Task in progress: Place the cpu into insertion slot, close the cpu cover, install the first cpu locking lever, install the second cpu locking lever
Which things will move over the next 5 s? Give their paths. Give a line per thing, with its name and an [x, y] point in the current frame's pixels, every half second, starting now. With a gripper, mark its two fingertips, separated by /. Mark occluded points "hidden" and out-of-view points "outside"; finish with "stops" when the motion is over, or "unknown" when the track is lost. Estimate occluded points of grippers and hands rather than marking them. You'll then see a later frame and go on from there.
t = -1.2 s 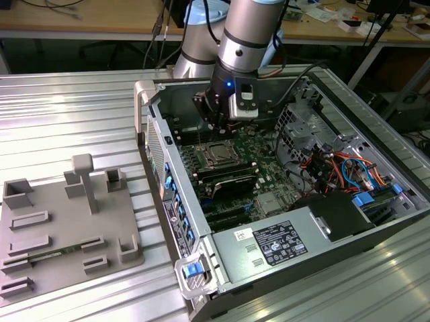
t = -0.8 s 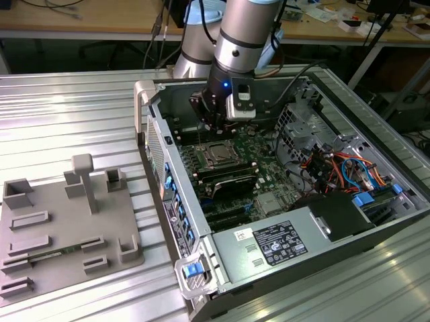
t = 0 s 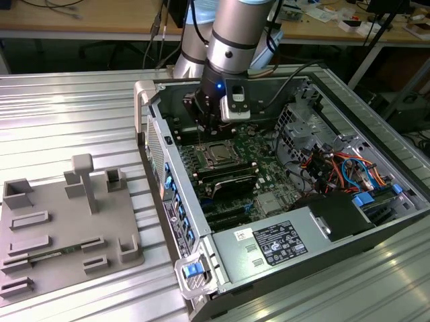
gripper: [208, 137]/[208, 137] [208, 137]/[208, 137] [205, 138]/[204, 138] [203, 138]/[202, 138] [202, 139]/[202, 139] [201, 138]/[201, 138] [201, 137]/[200, 137] [201, 137]/[200, 137] [197, 137]/[197, 137] stops

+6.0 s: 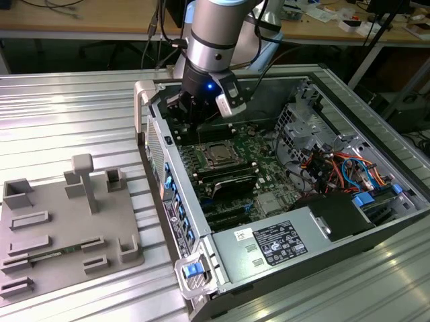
metal cpu locking lever: [199, 135] [199, 135] [200, 135] [201, 135] [201, 135] [204, 135] [207, 135] [209, 135] [211, 136] stops
gripper: [193, 131]/[193, 131] [195, 131]/[195, 131] [198, 130]/[198, 130] [201, 129]/[200, 129] [201, 127]/[201, 127] [201, 126]/[201, 126] [205, 126]/[205, 126] [210, 125]/[210, 125] [210, 127]/[210, 127] stops

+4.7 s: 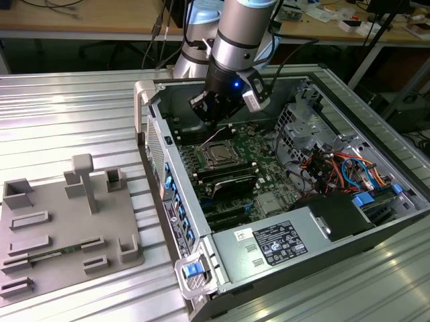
gripper: [212, 128]/[212, 128] [214, 129]/[214, 129] [218, 129]/[218, 129] [219, 131]/[219, 131] [220, 133]/[220, 133] stops

